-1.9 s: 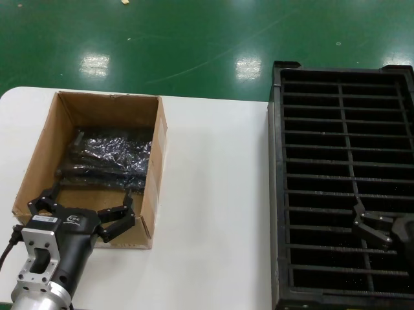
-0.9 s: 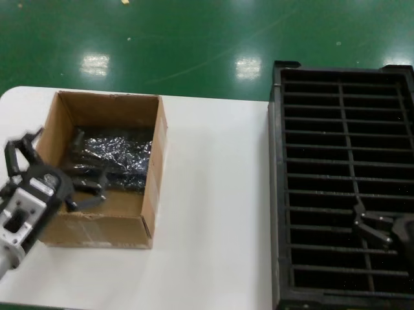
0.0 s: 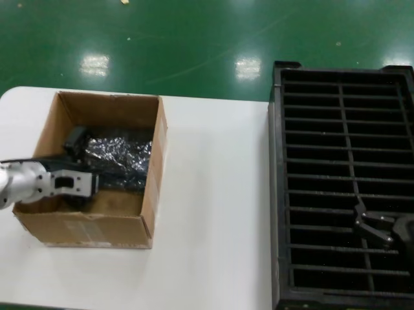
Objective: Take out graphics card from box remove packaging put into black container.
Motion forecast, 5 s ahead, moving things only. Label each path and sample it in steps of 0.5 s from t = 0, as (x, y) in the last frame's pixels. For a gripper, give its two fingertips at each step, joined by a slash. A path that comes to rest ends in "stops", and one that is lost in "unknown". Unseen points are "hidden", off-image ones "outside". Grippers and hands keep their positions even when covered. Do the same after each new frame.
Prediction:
translucent antistatic bag: (111, 152) (111, 152) (112, 153) (112, 150) (110, 138) (103, 114) (105, 87) (123, 97) (146, 130) (153, 143) (150, 142)
graphics card: (106, 154) (106, 154) (107, 155) (107, 152) (103, 140) (95, 117) (96, 90) (113, 99) (135, 131) (143, 143) (142, 143)
robot's left gripper: (95, 137)/(94, 191) (100, 128)/(99, 174) (104, 137)/(103, 169) (103, 142)/(103, 154) (96, 127)/(96, 132) (82, 97)/(82, 100) (74, 53)/(74, 57) (103, 70)/(104, 74) (123, 114)/(125, 118) (129, 121)/(131, 125) (129, 121)/(131, 125)
robot's right gripper: (361, 197)/outside (361, 197)/outside (361, 197)/outside (361, 197)/outside (361, 197)/outside (361, 197)/outside (361, 197)/outside (361, 197)/outside (361, 197)/outside (355, 196)/outside (330, 163)/(403, 156)

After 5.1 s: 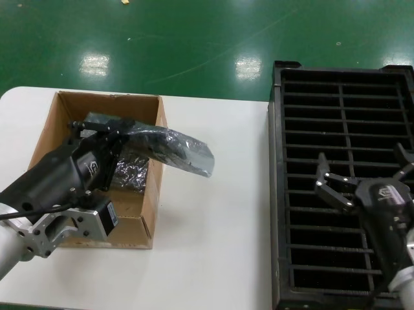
translucent antistatic bag: (149, 142) (147, 141) (148, 143) (147, 142) (147, 142) (146, 142) (144, 143) (142, 143) (134, 139) (138, 137) (145, 127)
graphics card: (142, 143) (140, 142) (142, 143) (141, 143) (141, 143) (141, 143) (140, 143) (139, 143) (136, 143) (150, 145) (186, 140)
robot's right gripper: (325, 157)/(397, 150) (302, 151)/(355, 136) (268, 175)/(296, 157) (229, 169)/(237, 162) (203, 162)/(206, 159) (186, 156)/(188, 153) (173, 164)/(177, 158) (168, 162)/(177, 150) (155, 156)/(161, 150) (169, 159)/(175, 153) (206, 161)/(212, 155)

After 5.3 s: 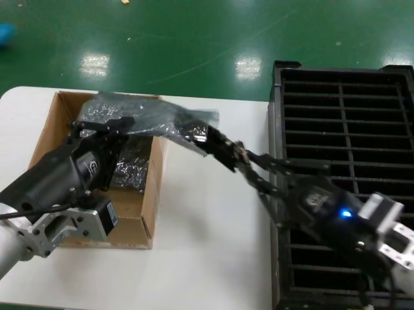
graphics card: (208, 138) (282, 148) (315, 155) (317, 166) (321, 193) (323, 215) (334, 222) (351, 230) (355, 236) (359, 243) (361, 250)
robot's right gripper: (247, 164)/(253, 157) (329, 173)/(336, 167) (346, 181)/(353, 175) (327, 177)/(333, 170) (338, 200)/(340, 191) (345, 219)/(346, 210) (350, 225)/(351, 215) (382, 244)/(382, 234) (387, 246)/(385, 236) (392, 250)/(390, 240) (393, 244)/(390, 235)

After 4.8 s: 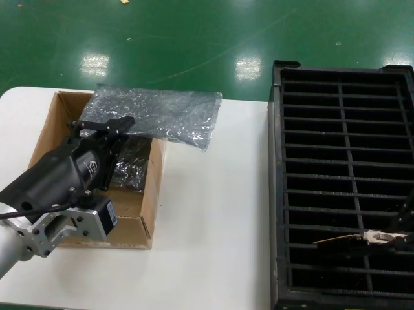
graphics card: (361, 247) (361, 256) (360, 264) (360, 267) (359, 262) (359, 257) (360, 256) (358, 258) (352, 257) (342, 258) (336, 260)
robot's right gripper: (393, 246)/(391, 237) (391, 245)/(389, 237) (392, 266)/(389, 258) (393, 271)/(390, 263) (388, 264)/(386, 257) (389, 254)/(387, 247) (389, 259)/(386, 252) (389, 256)/(386, 249) (374, 253)/(371, 246) (358, 253)/(356, 247) (343, 260)/(340, 252)

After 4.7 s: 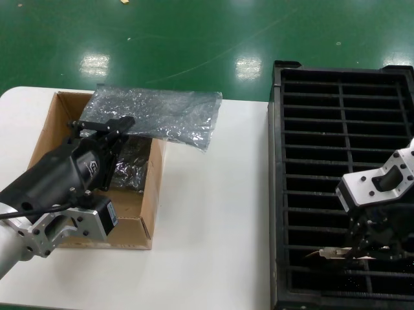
translucent antistatic bag: (153, 116) (153, 116) (153, 116) (153, 116) (153, 116) (158, 115) (179, 122) (203, 171) (211, 179) (221, 194) (223, 198)
graphics card: (338, 260) (334, 260) (331, 260) stops
robot's left gripper: (129, 121)/(131, 125) (129, 121)/(131, 125) (129, 121)/(131, 125) (129, 121)/(131, 125) (129, 121)/(131, 125) (129, 121)/(131, 125) (163, 118)/(166, 122) (179, 192)/(183, 193) (202, 184)/(206, 185) (178, 149)/(192, 154) (69, 62)/(100, 93)
robot's right gripper: (351, 257)/(348, 251) (340, 261)/(334, 250) (345, 265)/(331, 238) (336, 259)/(327, 198) (381, 222)/(403, 145) outside outside outside outside outside outside

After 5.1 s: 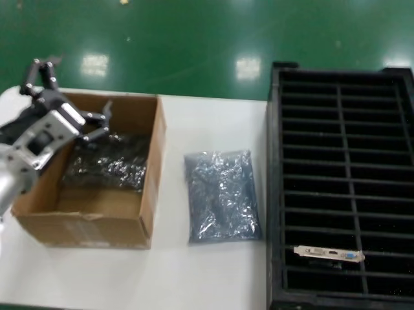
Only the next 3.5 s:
robot's left gripper: (66, 62)/(101, 96) (66, 76)/(122, 119) (67, 99)/(132, 137) (65, 126)/(133, 154) (60, 159)/(129, 175) (55, 188)/(124, 194) stops
robot's right gripper: outside (373, 217)/(401, 155) (334, 214)/(375, 168) (321, 209)/(373, 176) (332, 203)/(393, 184) (356, 201)/outside stops

